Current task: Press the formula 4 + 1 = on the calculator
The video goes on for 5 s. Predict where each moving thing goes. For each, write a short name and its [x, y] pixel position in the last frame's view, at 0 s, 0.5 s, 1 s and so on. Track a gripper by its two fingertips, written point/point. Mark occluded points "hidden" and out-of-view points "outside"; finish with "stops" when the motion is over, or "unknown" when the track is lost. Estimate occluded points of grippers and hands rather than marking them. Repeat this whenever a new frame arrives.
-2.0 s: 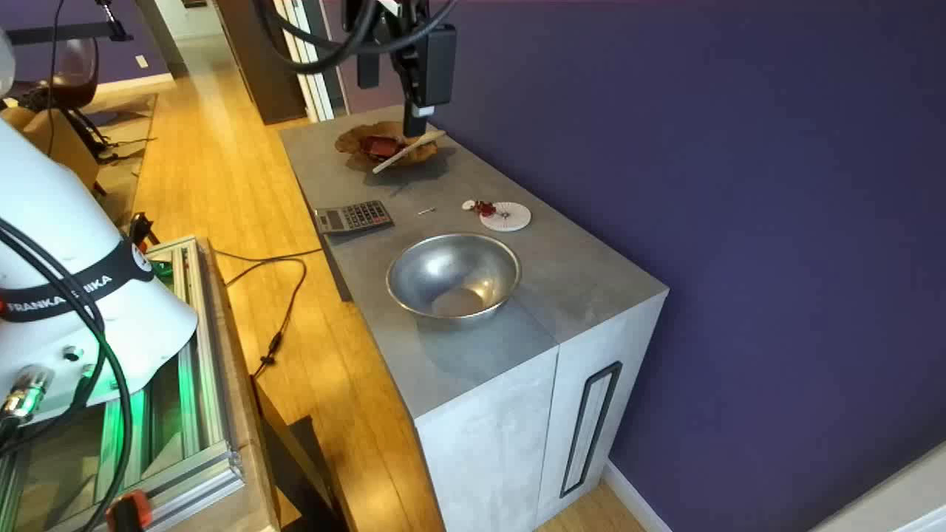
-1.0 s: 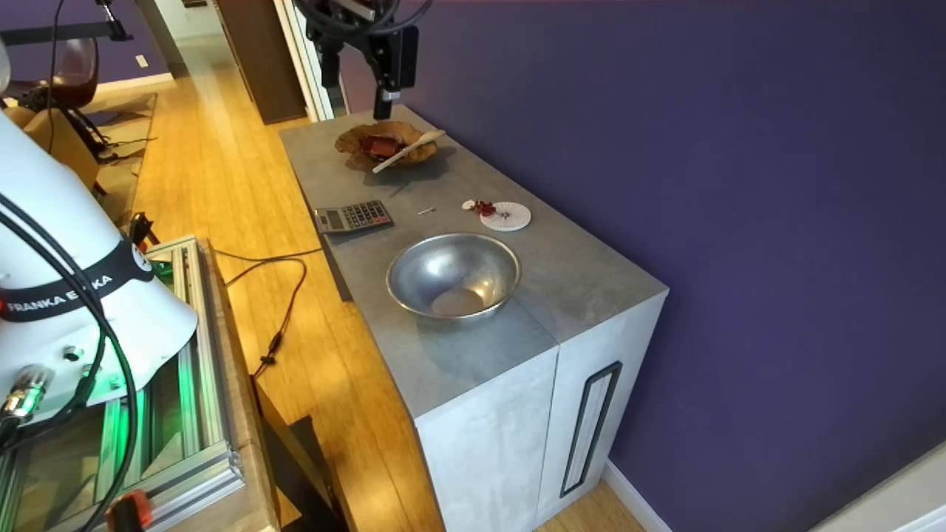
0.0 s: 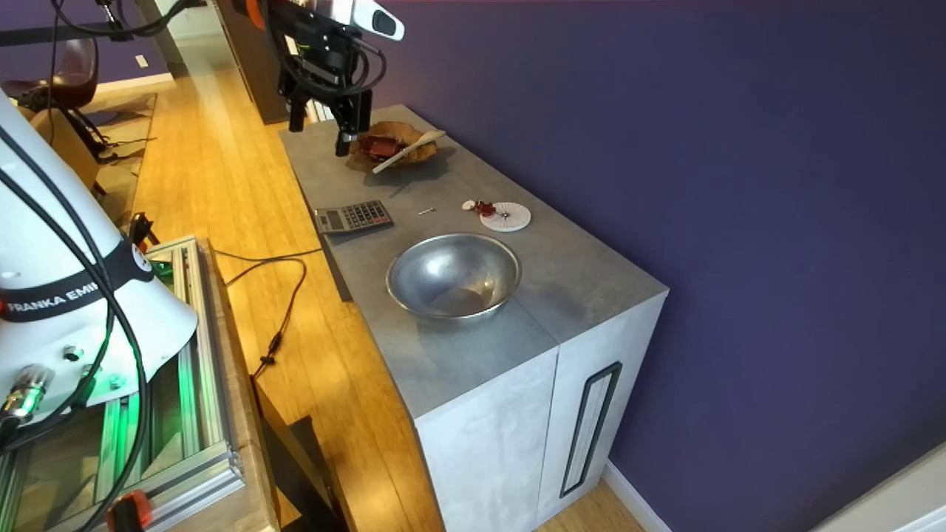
gripper: [342, 155]/[300, 133] [334, 146]/[295, 128] [337, 153]/[303, 139] [338, 155]/[306, 140] [336, 172]/[312, 158] [340, 178]/[331, 173] [341, 185]/[340, 185] [350, 195]/[349, 194] [349, 195]/[349, 195] [353, 201]/[353, 201] [351, 213]/[351, 213]

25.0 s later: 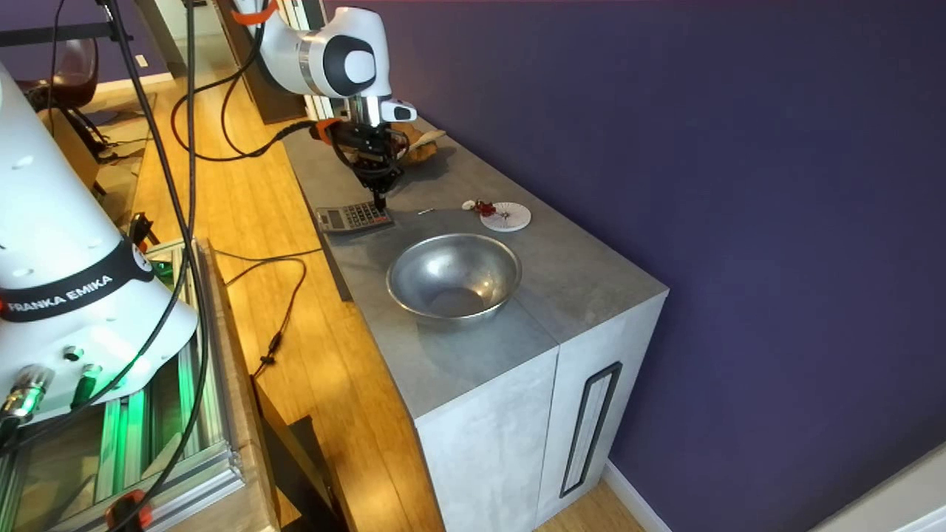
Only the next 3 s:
gripper: [382, 207]/[381, 207] [382, 207]/[381, 207] [385, 204]/[384, 204] [380, 190]/[368, 186] [365, 177]/[342, 166] [352, 166]/[327, 153] [345, 161]/[319, 148]

